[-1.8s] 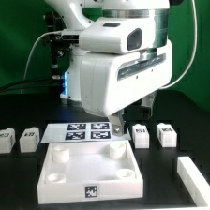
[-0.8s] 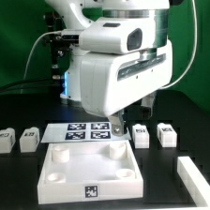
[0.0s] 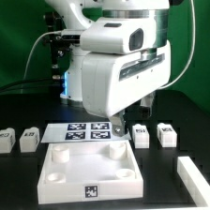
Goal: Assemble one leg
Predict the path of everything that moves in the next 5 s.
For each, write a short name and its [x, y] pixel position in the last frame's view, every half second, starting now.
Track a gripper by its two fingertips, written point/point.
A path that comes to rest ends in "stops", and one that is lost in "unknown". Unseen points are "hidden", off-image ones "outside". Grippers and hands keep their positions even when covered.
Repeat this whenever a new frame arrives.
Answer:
white square tabletop: [91, 172] [91, 172] [91, 172] [91, 172] [91, 174] [90, 176] [89, 178] [101, 181] [122, 186] [141, 190] [141, 190]
robot gripper: [121, 135]/[145, 117] [104, 132]/[105, 116] [88, 155]/[89, 136] [90, 161]/[90, 142] [85, 157]/[85, 146] [81, 153]/[81, 149] [81, 153]/[81, 149] [92, 155]/[91, 151] [112, 159]/[111, 155] [129, 166]/[128, 159] [129, 174]/[127, 155]

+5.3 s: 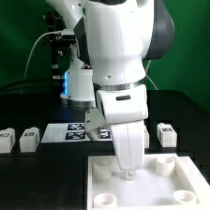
white table leg with tags: [167, 135] [167, 135] [167, 135] [167, 135] [167, 135] [167, 135] [167, 135] [167, 135] [167, 135] [168, 135] [169, 130]
robot gripper: [129, 179]/[126, 153] [129, 179]/[126, 153] [133, 165]/[130, 143] [143, 151]/[163, 135] [153, 136]/[197, 128] [156, 134]/[197, 128] [157, 132]/[197, 128] [154, 132]/[193, 129] [155, 134]/[194, 132] [158, 136]/[183, 134] [161, 131]/[178, 129]

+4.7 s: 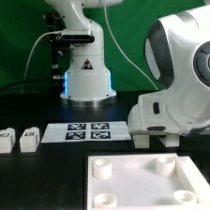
white table leg with tags: [169, 135] [168, 126] [168, 117] [174, 108] [171, 97] [172, 102] [182, 125] [186, 140] [186, 151] [186, 166] [187, 171]
robot gripper: [161, 136]/[177, 136] [161, 127]/[179, 125] [161, 117]/[181, 115] [167, 103]/[189, 100] [160, 85]/[185, 81] [158, 86]/[183, 79] [165, 108]/[194, 100] [169, 123]/[199, 115] [168, 134]/[198, 127] [169, 149]/[198, 142] [171, 155]/[199, 147]

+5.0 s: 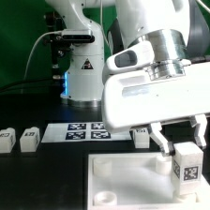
white table leg with tags: [187, 171] [184, 171] [182, 171] [181, 171] [179, 171] [179, 171] [182, 170] [186, 170] [183, 172] [182, 172] [185, 172]
robot gripper: [171, 155]/[199, 147] [165, 157]/[204, 148] [162, 157]/[205, 147] [158, 157]/[206, 145] [155, 157]/[207, 144] [154, 161]/[205, 148] [165, 161]/[205, 151] [173, 161]/[198, 156] [168, 161]/[196, 161] [170, 157]/[191, 166] [177, 156]/[190, 169]

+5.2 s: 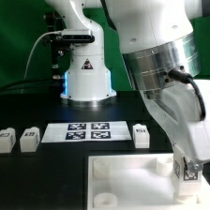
white table leg with tags: [187, 172] [188, 172] [188, 172] [183, 171] [184, 170] [189, 172] [192, 173] [192, 173] [191, 173] [188, 174] [186, 175]
robot gripper: [180, 156]/[191, 170] [167, 162]/[200, 167] [153, 168]/[208, 165] [165, 166]/[198, 165] [169, 162]/[194, 169] [176, 157]/[193, 174] [174, 156]/[204, 181] [165, 160]/[208, 172] [163, 162]/[207, 168] [170, 161]/[199, 172] [181, 162]/[192, 179]

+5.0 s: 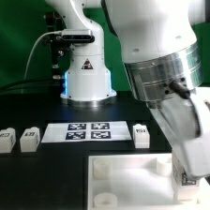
robot gripper: [181, 162]/[192, 179] [177, 157]/[199, 183] [166, 161]/[208, 178] [162, 168]/[208, 173] [168, 167]/[205, 176] [174, 166]/[201, 179] [178, 162]/[204, 183] [167, 163]/[208, 177] [165, 171]/[208, 166] [170, 167]/[204, 170] [173, 163]/[200, 172]

